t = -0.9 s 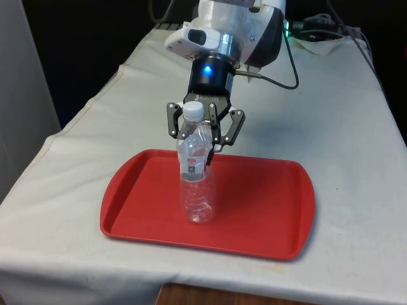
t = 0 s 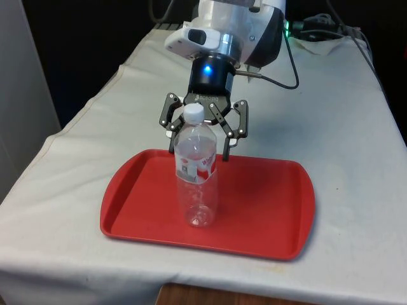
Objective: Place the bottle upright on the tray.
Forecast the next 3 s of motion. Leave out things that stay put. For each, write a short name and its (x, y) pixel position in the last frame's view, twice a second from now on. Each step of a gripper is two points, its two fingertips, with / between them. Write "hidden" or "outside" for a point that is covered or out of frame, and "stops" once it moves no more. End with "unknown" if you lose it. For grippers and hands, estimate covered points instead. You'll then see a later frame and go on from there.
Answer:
black two-finger gripper: (171, 151)/(225, 159) (168, 142)/(223, 150) (164, 128)/(220, 135) (159, 107)/(217, 115) (153, 79)/(213, 88) (147, 51)/(209, 60) (144, 31)/(207, 39)

